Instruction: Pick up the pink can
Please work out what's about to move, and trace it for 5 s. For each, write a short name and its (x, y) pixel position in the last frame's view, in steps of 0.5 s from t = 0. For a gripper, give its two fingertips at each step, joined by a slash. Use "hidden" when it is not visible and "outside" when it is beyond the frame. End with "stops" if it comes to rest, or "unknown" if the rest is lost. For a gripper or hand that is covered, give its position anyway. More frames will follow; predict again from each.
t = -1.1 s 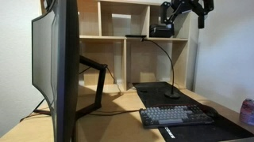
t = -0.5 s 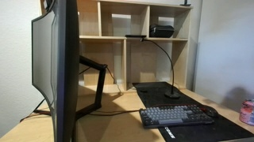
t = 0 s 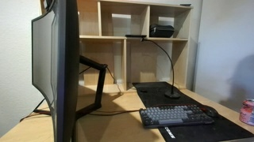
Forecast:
gripper: outside (245, 13)/(216, 21) outside/(228, 36) (252, 52)/(231, 55) outside/(244, 64) outside/(247, 74) outside/(252, 83) (249, 87)/(250, 87) (242, 95)/(247, 95) (239, 97)/(246, 96) (238, 95)/(246, 96)

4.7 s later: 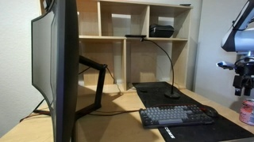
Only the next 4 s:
gripper: (239, 96)/(246, 96) (240, 96)/(250, 96) (245, 97)/outside (250, 99)/outside (248, 98)/outside (247, 99)/outside (240, 112)/(252, 112) (252, 115)/outside outside

